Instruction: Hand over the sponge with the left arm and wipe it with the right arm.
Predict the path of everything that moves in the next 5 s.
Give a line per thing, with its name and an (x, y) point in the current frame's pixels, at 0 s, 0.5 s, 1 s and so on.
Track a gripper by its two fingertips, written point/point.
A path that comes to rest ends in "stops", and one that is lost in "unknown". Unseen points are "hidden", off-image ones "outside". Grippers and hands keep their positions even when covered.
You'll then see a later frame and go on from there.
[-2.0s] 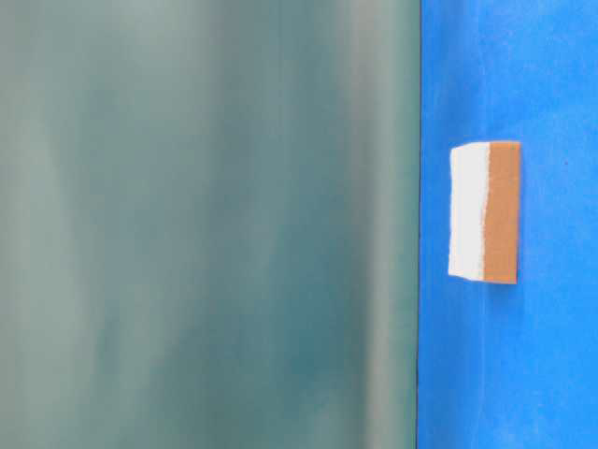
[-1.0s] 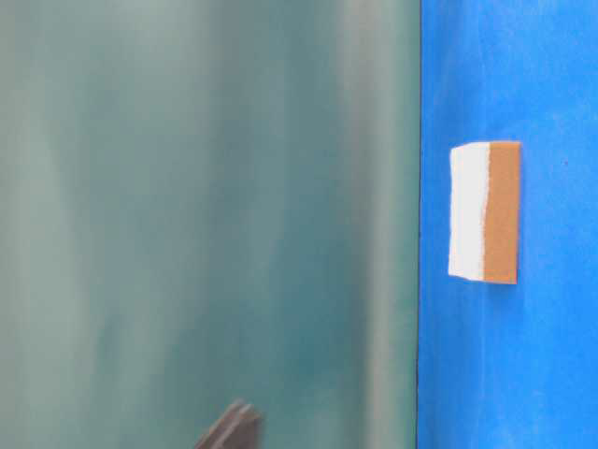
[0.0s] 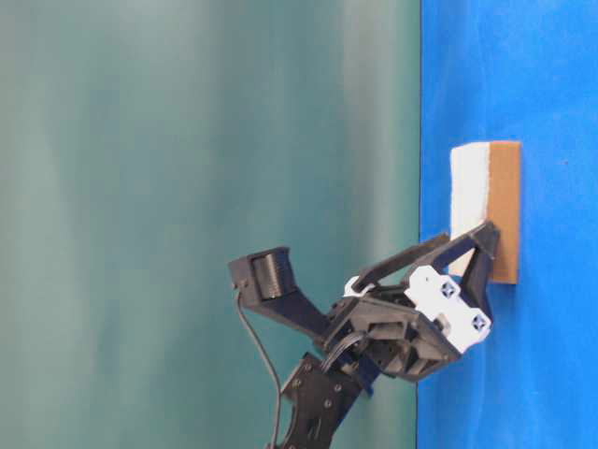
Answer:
orange and white sponge: (485, 212) (486, 212) (465, 230) (392, 238) (350, 239) (352, 239) (354, 239) (359, 239) (364, 240) (366, 240) (368, 213)
left gripper: (496, 225)/(448, 235) (503, 222)/(458, 231) (472, 242)/(446, 246) (398, 253)/(383, 252) (358, 259)/(348, 253) (361, 261)/(351, 254) (361, 260)/(351, 254) (361, 259)/(350, 253) (360, 258)/(350, 251) (360, 256)/(344, 249) (283, 363)/(267, 328)
right gripper: outside outside outside outside outside outside (240, 148)/(245, 140) (290, 172)/(289, 166) (339, 196)/(333, 192) (368, 210)/(359, 208) (368, 184)/(360, 182)

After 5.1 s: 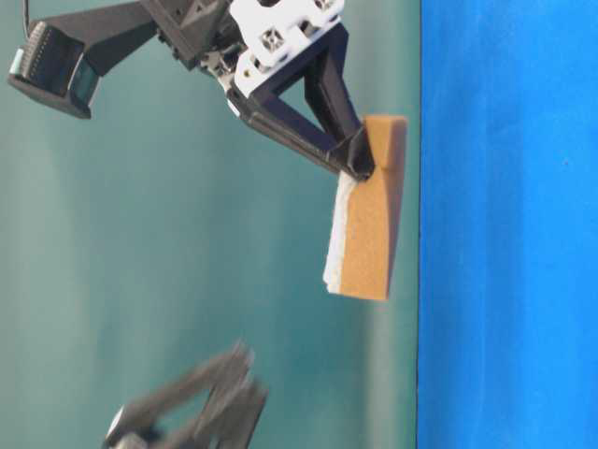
orange and white sponge: (368, 207) (363, 197) (406, 191) (450, 185) (486, 182) (510, 191) (596, 211) (565, 204) (502, 189) (539, 200) (564, 197)
left gripper: (264, 389)/(249, 348) (190, 447)/(180, 442) (193, 447)/(184, 442) (196, 447)/(187, 443) (198, 447)/(190, 443) stops
right gripper: (368, 178)/(360, 176) (361, 169)/(353, 167) (404, 167)/(395, 165) (446, 165)/(436, 163) (483, 164)/(471, 162) (512, 168)/(496, 165) (596, 170)/(585, 168) (563, 169)/(559, 166) (500, 169)/(487, 166) (539, 175)/(519, 172) (557, 172)/(539, 170)

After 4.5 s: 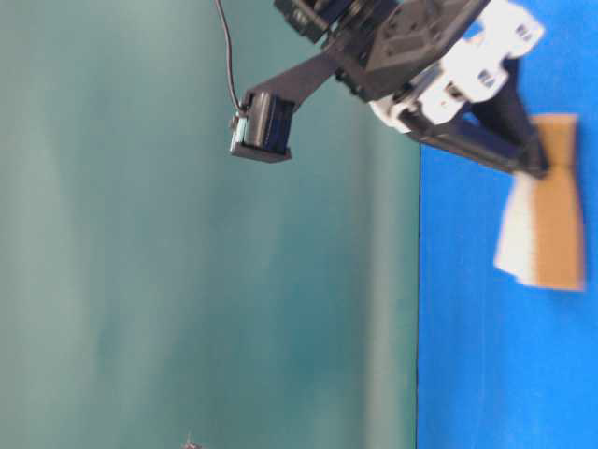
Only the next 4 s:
orange and white sponge: (544, 201) (564, 197) (585, 193) (577, 192) (569, 191) (561, 190) stops
right gripper: (544, 176)/(523, 172) (558, 172)/(539, 170) (572, 168)/(555, 167) (576, 169)/(546, 170) (579, 170)/(537, 172) (581, 171)/(527, 174) (486, 174)/(448, 176) (318, 150)/(301, 156) (306, 135)/(287, 143)

